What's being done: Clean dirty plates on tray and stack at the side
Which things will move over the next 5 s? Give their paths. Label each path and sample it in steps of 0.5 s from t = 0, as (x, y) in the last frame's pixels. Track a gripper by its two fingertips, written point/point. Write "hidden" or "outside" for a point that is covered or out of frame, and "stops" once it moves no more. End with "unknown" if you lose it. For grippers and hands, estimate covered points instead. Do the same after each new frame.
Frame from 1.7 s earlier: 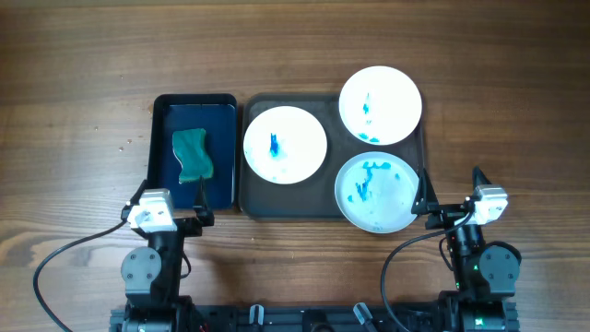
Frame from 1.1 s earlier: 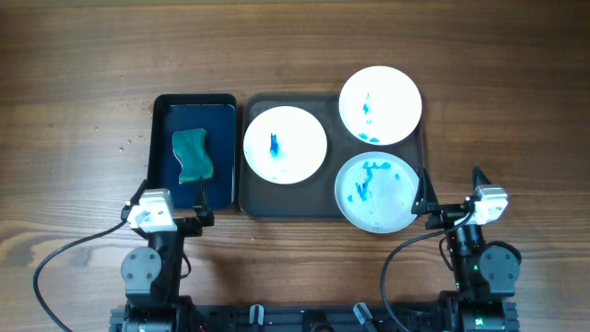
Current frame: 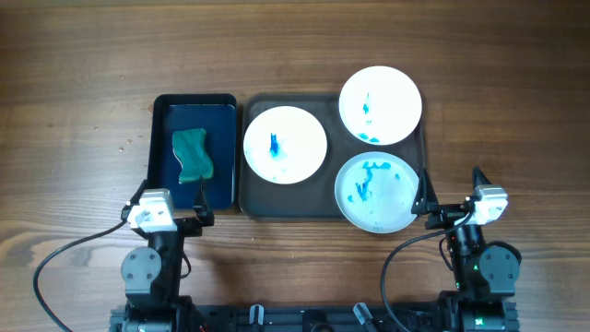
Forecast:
robot's left gripper: (148, 182)/(197, 178) (148, 182)/(197, 178) (148, 182)/(197, 178) (147, 180)/(196, 175) (139, 150)/(193, 148) (149, 108)/(202, 103) (155, 135)/(203, 120) (140, 141)/(187, 119) (142, 143)/(188, 121) (154, 158)/(197, 140) (175, 164)/(203, 154)
robot's right gripper: (424, 169)/(472, 167) (424, 169)/(472, 167) (424, 169)/(472, 167) (420, 171)/(468, 166) (413, 156)/(462, 146) (383, 109)/(421, 100) (337, 129)/(371, 124) (319, 147)/(336, 142) (323, 144)/(324, 143) stops

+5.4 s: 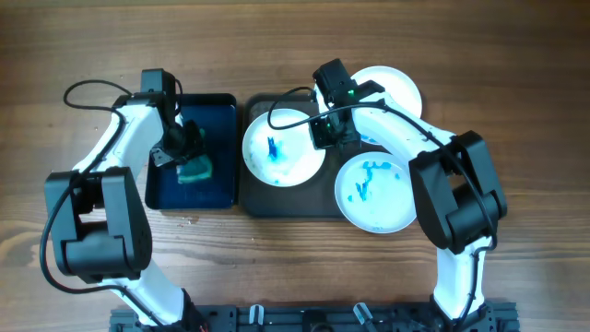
green sponge: (193, 158) (194, 161) (218, 159) (264, 155) (277, 155) (278, 150) (291, 150) (284, 155) (279, 162) (290, 154) (282, 155)
robot's left gripper: (185, 161)/(199, 155) (197, 163)/(198, 163) (207, 136)/(208, 136) (268, 150)/(268, 150) (296, 153)/(296, 153) (281, 147)/(281, 147) (293, 151)/(293, 151) (262, 148)/(263, 148) (279, 157)/(279, 157) (311, 149)/(311, 149) (279, 154)/(279, 154)
robot's right gripper: (322, 141)/(323, 141) (322, 141)/(323, 141) (324, 153)/(325, 153) (327, 146)/(327, 146) (330, 145)/(330, 145) (325, 145)/(325, 145) (315, 152)/(315, 152) (319, 158)/(319, 158) (338, 152)/(338, 152) (342, 152)/(342, 152) (334, 153)/(334, 153)

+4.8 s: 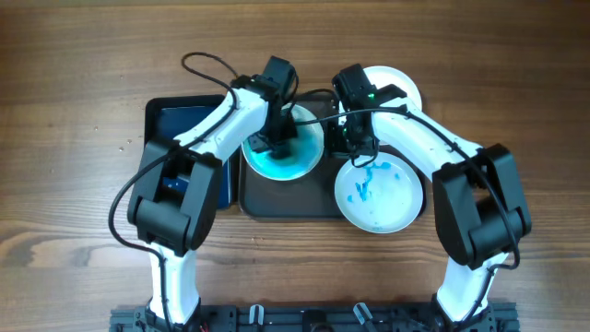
green sponge: (277, 148) (289, 166) (290, 166) (292, 165) (295, 165) (295, 162) (290, 156) (289, 155) (286, 156) (241, 145) (196, 134)
white plate with blue streak: (283, 142) (294, 155) (296, 155) (297, 154) (297, 155) (296, 155) (294, 155) (293, 157) (293, 159) (297, 145) (300, 130)
robot's left gripper: (280, 145)/(280, 145) (293, 160)/(293, 160) (294, 159)/(294, 159) (295, 158)/(295, 158) (296, 157)/(296, 157) (300, 153)/(300, 153) (319, 158)/(319, 158) (281, 154)/(281, 154) (279, 152)/(279, 152) (226, 104)/(226, 104) (142, 106)/(142, 106)
robot's right gripper: (335, 154)/(335, 154) (329, 149)/(330, 149) (325, 151)/(334, 151) (327, 143)/(336, 142) (337, 156)/(340, 156) (335, 155)/(336, 154) (337, 153)/(337, 153) (331, 156)/(331, 156) (332, 156)/(332, 156) (335, 156)/(336, 156) (343, 129)/(344, 129)

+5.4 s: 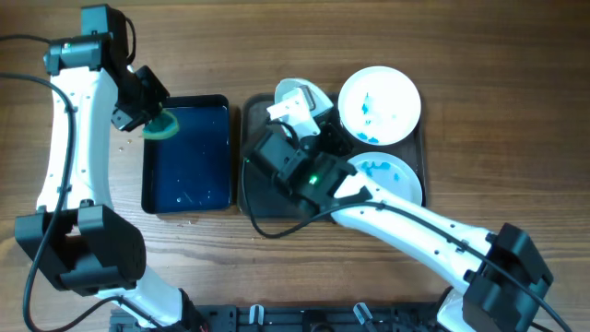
green sponge: (160, 125) (179, 122) (197, 119) (225, 116) (238, 114) (238, 114) (236, 118) (235, 122) (235, 122) (243, 133) (253, 148)
white plate with blue streak: (303, 118) (304, 121) (306, 124) (401, 114) (461, 126) (464, 142) stops
pale plate with blue splatter: (378, 192) (378, 192) (378, 192) (378, 192) (378, 192) (378, 192) (378, 192) (377, 192) (376, 191) (353, 185) (324, 178)
robot's left gripper: (155, 115)/(155, 115) (163, 114)/(163, 114) (182, 110)/(183, 110) (229, 102)/(230, 102) (235, 100)/(235, 100) (235, 100)/(235, 100) (234, 104)/(234, 104) (233, 109)/(233, 109) stops
robot's right gripper: (336, 108)/(336, 108) (332, 93)/(332, 93) (319, 124)/(319, 124) (460, 112)/(460, 112) (502, 157)/(503, 157) (499, 164)/(505, 168) (472, 141)/(487, 149) (417, 182)/(430, 185) (413, 201)/(423, 203) (398, 201)/(398, 201) (337, 164)/(337, 164)

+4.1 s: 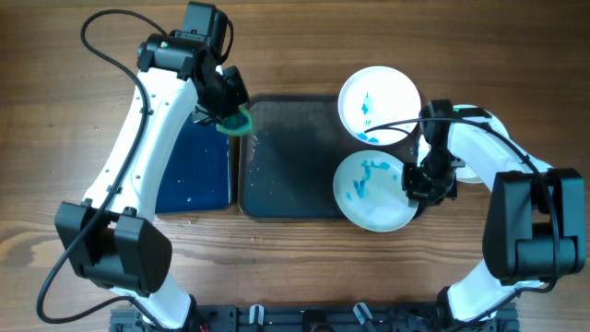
green sponge: (235, 122) (245, 136) (255, 151) (265, 165) (271, 172) (273, 174) (276, 176) (276, 176) (276, 175) (279, 175) (266, 172)
pale plate with blue splatter: (376, 191) (347, 184) (318, 176) (289, 169) (285, 160) (280, 161) (275, 161) (273, 161) (273, 161) (272, 159) (263, 155)
robot's left gripper: (233, 109)/(233, 109) (233, 109)/(233, 109) (238, 116)/(238, 116) (267, 158)/(267, 158) (271, 166)/(271, 166) (301, 167)/(302, 167) (276, 169)/(276, 169) (277, 169)/(277, 169) (277, 169)/(277, 169) (278, 168)/(278, 168) (263, 165)/(263, 165)
robot's right gripper: (413, 206)/(417, 207) (381, 194)/(382, 194) (336, 162)/(336, 162) (328, 156)/(329, 156) (325, 152)/(325, 152) (332, 151)/(332, 151) (325, 153)/(325, 153) (311, 157)/(317, 157) (309, 157)/(314, 158) (307, 150)/(308, 150) (298, 149)/(299, 149)

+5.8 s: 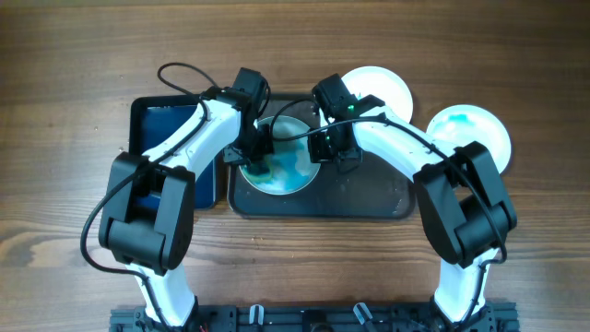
green sponge: (255, 168) (271, 166) (280, 165) (269, 168) (265, 162) (218, 143) (185, 127) (187, 125) (193, 120) (199, 115) (223, 110)
pale plate with blue splatter: (279, 155) (279, 156) (279, 159) (277, 164) (275, 161) (275, 161) (284, 149) (290, 132) (294, 132) (297, 132) (412, 92)
robot's left gripper: (259, 159)/(259, 159) (287, 164)/(287, 164) (274, 153)/(274, 153) (284, 169)/(284, 169) (261, 156)/(261, 156) (219, 136)/(219, 136) (181, 117)/(181, 117) (183, 113)/(183, 113) (185, 110)/(185, 110) (197, 105)/(197, 105) (228, 97)/(228, 96)
robot's right gripper: (320, 157)/(320, 157) (322, 156)/(322, 156) (318, 155)/(319, 155) (317, 158)/(318, 158) (315, 157)/(316, 157) (315, 157)/(316, 157) (322, 134)/(322, 134) (324, 118)/(324, 117) (324, 113)/(325, 113) (347, 115)/(347, 115) (517, 119)/(517, 119)

